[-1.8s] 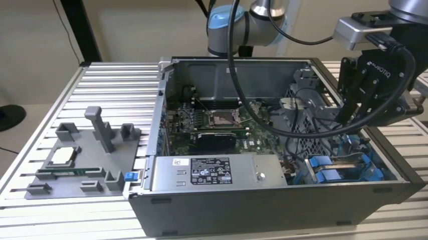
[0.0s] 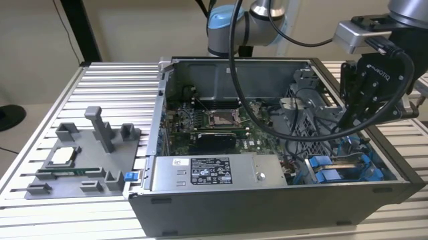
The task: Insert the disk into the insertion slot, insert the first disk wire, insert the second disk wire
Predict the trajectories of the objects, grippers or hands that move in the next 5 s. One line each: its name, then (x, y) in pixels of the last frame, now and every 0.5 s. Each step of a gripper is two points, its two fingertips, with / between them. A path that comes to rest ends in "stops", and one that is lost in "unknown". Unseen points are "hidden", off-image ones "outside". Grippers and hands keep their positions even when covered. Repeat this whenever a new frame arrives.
gripper: (347, 128)/(347, 128) (347, 128)/(347, 128) (347, 128)/(347, 128) (347, 130)/(347, 130) (348, 132)/(348, 132) (349, 133)/(349, 133) (349, 133)/(349, 133) (349, 133)/(349, 133) (350, 134)/(350, 134) (353, 137)/(353, 137) (355, 141)/(355, 141)

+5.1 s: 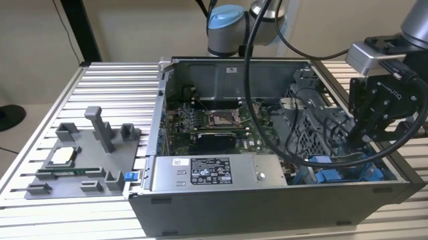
gripper: (355, 142)/(355, 142) (355, 143)/(355, 143) (355, 144)/(355, 144) (355, 144)/(355, 144) (355, 145)/(355, 145) (353, 146)/(353, 146) (353, 147)/(353, 147) (354, 148)/(354, 148) stops

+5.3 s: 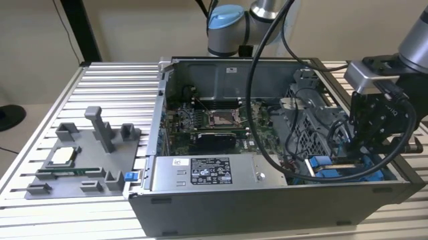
gripper: (354, 152)/(354, 152) (354, 152)/(354, 152) (353, 153)/(353, 153) (353, 153)/(353, 153) (352, 153)/(352, 153) (352, 153)/(352, 153) (351, 155)/(351, 155) (350, 156)/(350, 156) (342, 134)/(366, 173) (343, 132)/(368, 170) (349, 124)/(376, 163)

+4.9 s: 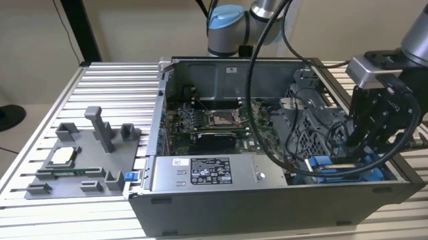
gripper: (347, 126)/(374, 164) (351, 120)/(380, 159) (357, 120)/(386, 158) (360, 119)/(389, 156) (360, 117)/(389, 154) (361, 116)/(390, 153) (360, 117)/(389, 154) (359, 118)/(388, 155) stops

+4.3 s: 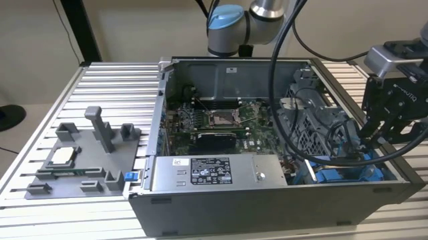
gripper: (358, 118)/(386, 155) (358, 118)/(386, 155) (358, 118)/(386, 155) (358, 118)/(385, 155) (361, 125)/(378, 149) (366, 139)/(366, 139) (367, 138)/(367, 138) (367, 135)/(367, 135) (365, 133)/(365, 133) (362, 132)/(362, 132) (357, 133)/(357, 133)

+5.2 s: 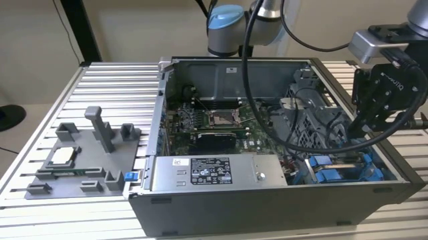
gripper: (356, 133)/(356, 133) (352, 133)/(352, 133) (350, 133)/(350, 133) (350, 133)/(350, 133) (350, 135)/(350, 135) (348, 136)/(348, 136) (350, 139)/(350, 139) (351, 143)/(351, 143) (353, 146)/(353, 146) stops

